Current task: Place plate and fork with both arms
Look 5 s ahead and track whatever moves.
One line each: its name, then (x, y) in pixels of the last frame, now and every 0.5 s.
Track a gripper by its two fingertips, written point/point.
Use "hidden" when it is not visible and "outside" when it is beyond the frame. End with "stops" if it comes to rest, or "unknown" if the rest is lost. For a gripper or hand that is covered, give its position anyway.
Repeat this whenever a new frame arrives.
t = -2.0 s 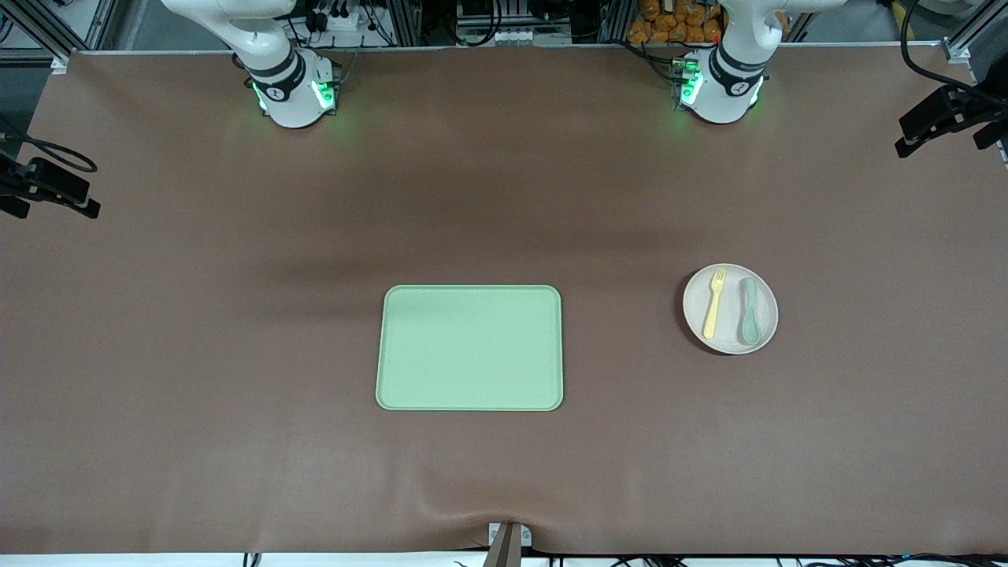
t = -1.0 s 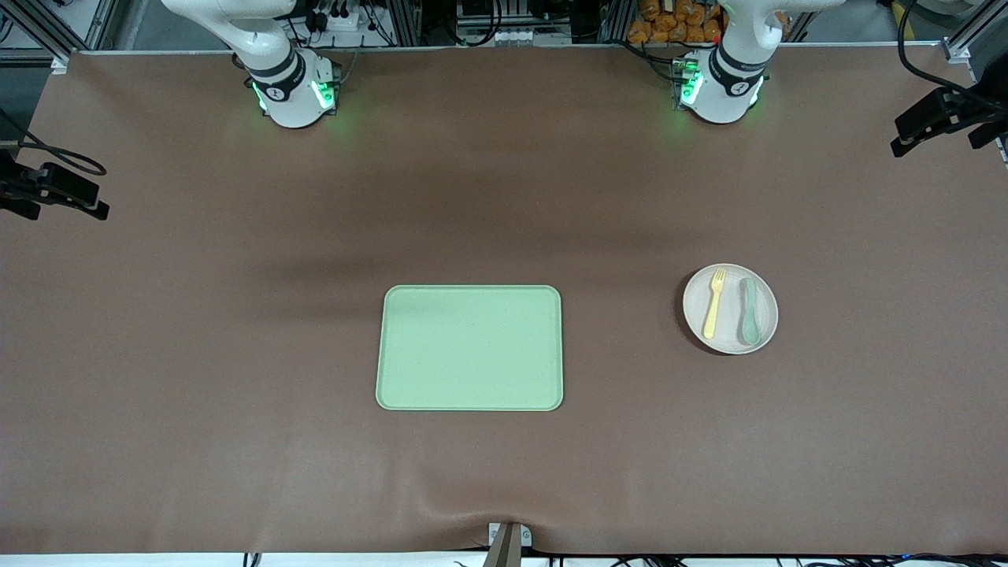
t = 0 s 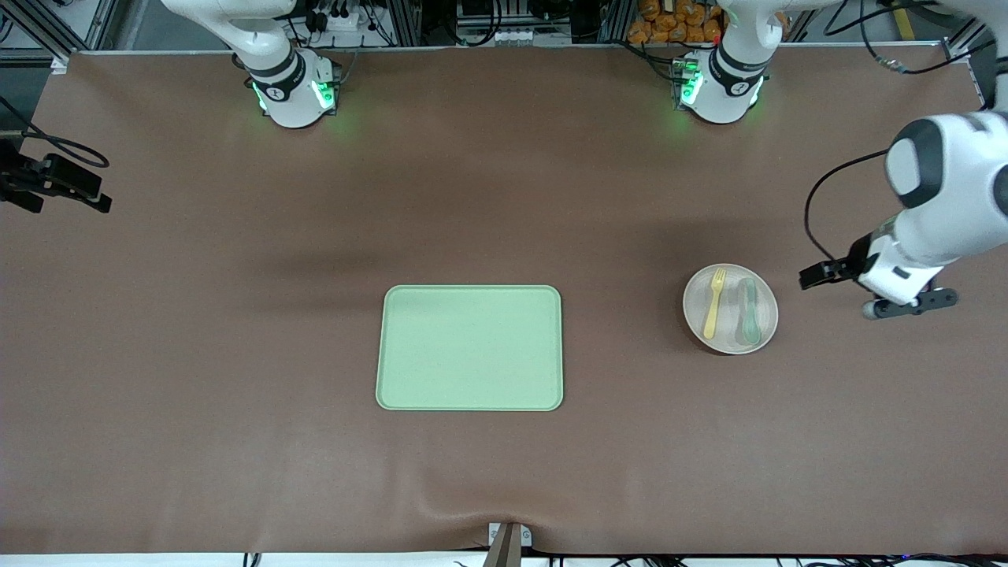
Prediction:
round beige plate: (731, 309) (731, 309) (731, 309) (730, 311) (729, 314) (719, 322) (697, 335) (650, 338) (577, 334) (548, 337) (520, 340)
yellow fork: (713, 304) (713, 304) (713, 304) (713, 306) (713, 310) (705, 316) (682, 329) (636, 332) (564, 329) (535, 333) (507, 337)
pale green spoon: (750, 310) (750, 310) (750, 310) (750, 312) (750, 315) (741, 322) (719, 335) (674, 340) (602, 337) (572, 339) (543, 341)
robot's left gripper: (803, 286)/(849, 277) (767, 297)/(800, 289) (768, 302)/(795, 294) (764, 302)/(785, 295) (766, 301)/(775, 297) (756, 305)/(760, 304) (737, 321)/(738, 320) (695, 326)/(697, 326) (619, 321)/(621, 321) (551, 326)/(553, 325) (533, 329)/(535, 329)

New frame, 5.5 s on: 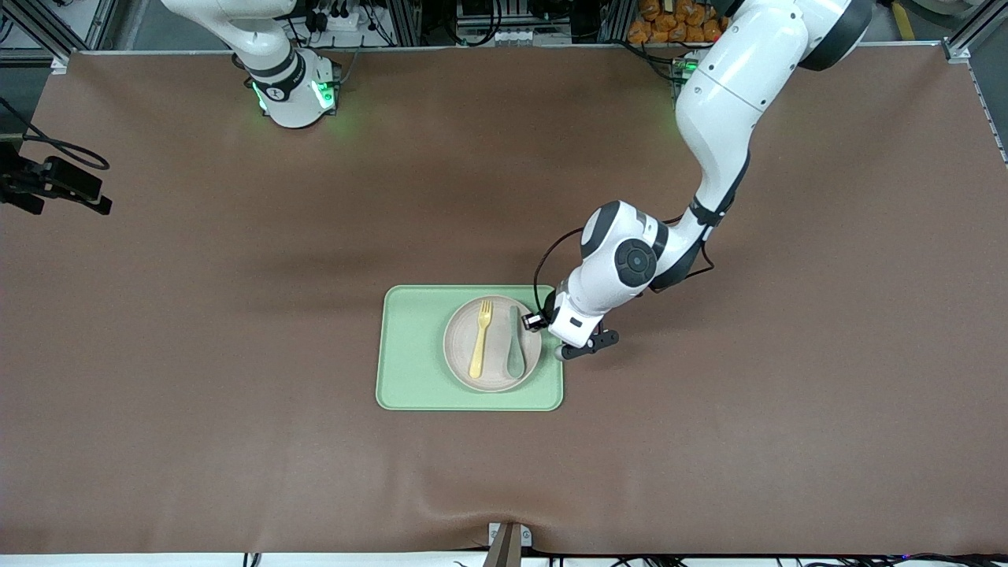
robot's left gripper: (532, 327)/(533, 326) (531, 330)/(533, 330) (526, 340)/(544, 333) (571, 328)/(612, 311) (713, 309)/(756, 283) (819, 263)/(870, 241) (846, 247)/(902, 232) (868, 239)/(927, 228) (868, 235)/(928, 225) (860, 233)/(921, 224) (854, 236)/(916, 228)
robot's right gripper: (44, 208)/(107, 209) (44, 208)/(107, 209) (43, 209)/(106, 209) (37, 211)/(102, 211) (88, 243)/(149, 239) (115, 245)/(173, 239) (152, 268)/(208, 257) (248, 299)/(302, 287) (355, 322)/(406, 316) (428, 341)/(476, 340) (456, 343)/(492, 347)

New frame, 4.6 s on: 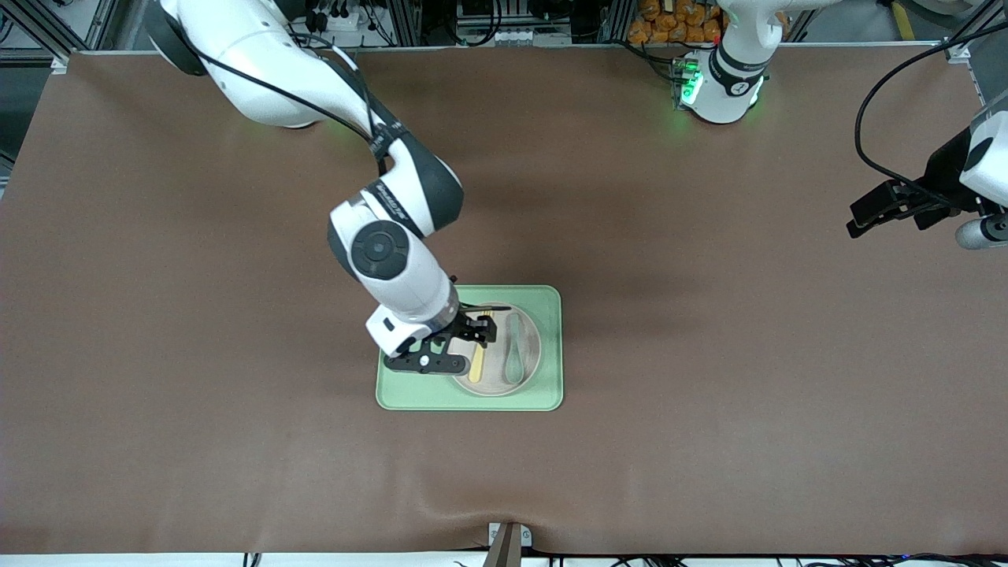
yellow fork: (480, 345) (480, 345) (480, 345) (480, 345) (480, 345) (481, 344) (482, 344) (476, 344) (470, 345) (453, 345) (435, 345)
robot's left gripper: (854, 232)/(915, 224) (855, 237)/(916, 229) (840, 234)/(902, 228) (842, 230)/(907, 223) (845, 223)/(913, 217) (851, 220)/(920, 213) (849, 219)/(918, 213) (845, 218)/(914, 213) (845, 218)/(913, 213) (844, 218)/(912, 212) (832, 218)/(900, 214)
robot's right gripper: (441, 341)/(483, 343) (455, 345)/(488, 349) (457, 351)/(486, 354) (461, 351)/(485, 353) (462, 350)/(485, 352) (469, 349)/(484, 350) (469, 349)/(484, 349) (472, 349)/(480, 350) (472, 355)/(480, 356) (427, 371)/(434, 371) (418, 362)/(425, 362)

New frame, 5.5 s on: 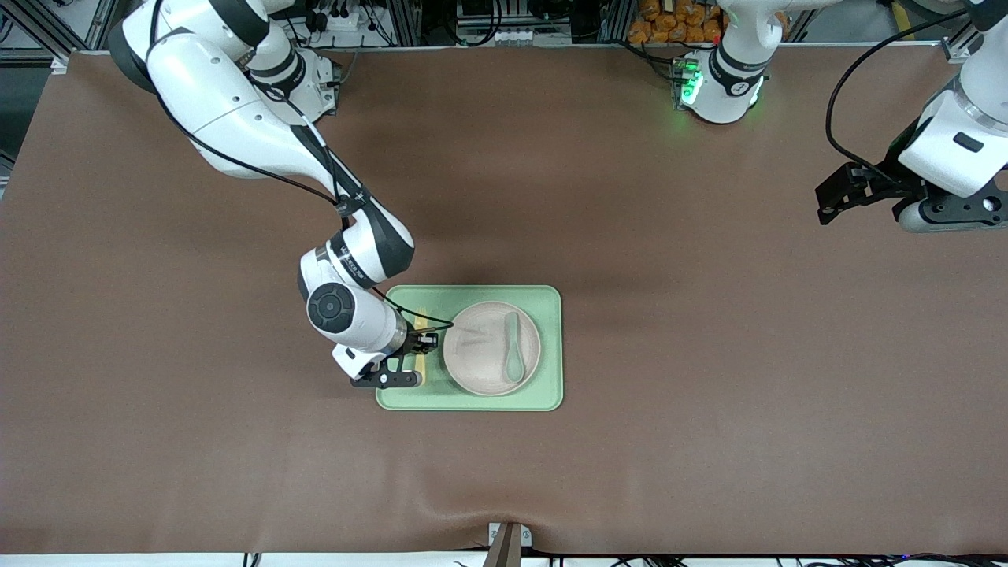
robot's left gripper: (824, 219)/(893, 215) (821, 218)/(889, 214) (821, 218)/(888, 214) (826, 217)/(893, 213) (827, 214)/(895, 210) (824, 213)/(892, 210) (825, 212)/(892, 209) (827, 212)/(895, 208) (836, 209)/(904, 203) (847, 181)/(917, 176) (857, 179)/(927, 176)
robot's right gripper: (416, 350)/(423, 350) (413, 348)/(421, 348) (390, 355)/(426, 354) (351, 359)/(398, 355) (304, 357)/(356, 358) (245, 316)/(299, 320) (146, 275)/(208, 275) (98, 234)/(159, 234) (79, 219)/(138, 220) (63, 236)/(125, 233) (61, 226)/(125, 222)

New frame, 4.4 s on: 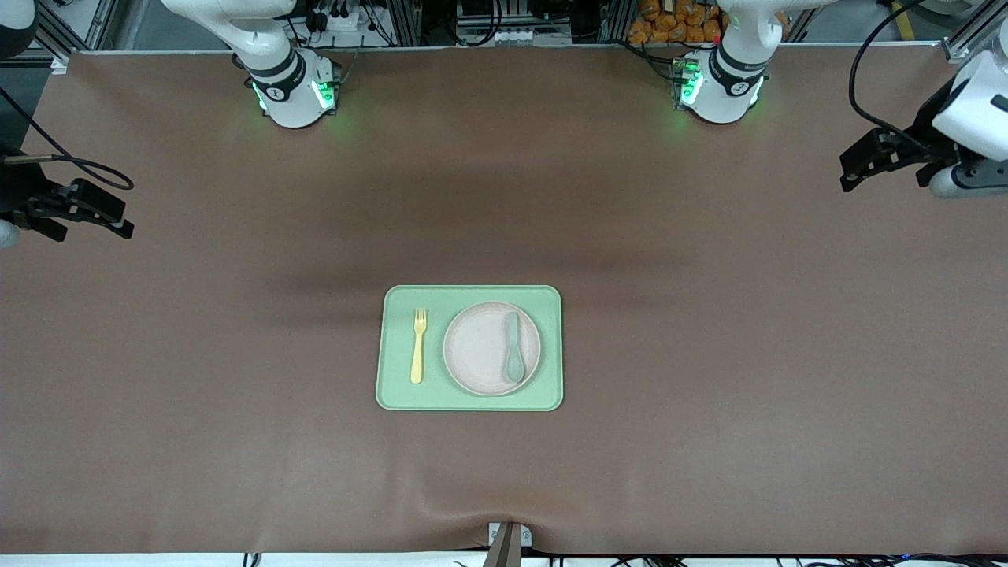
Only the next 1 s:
robot's left gripper: (847, 187)/(916, 181) (856, 179)/(927, 176) (864, 172)/(936, 170)
robot's right gripper: (67, 235)/(128, 233) (61, 227)/(124, 223) (45, 226)/(113, 219)

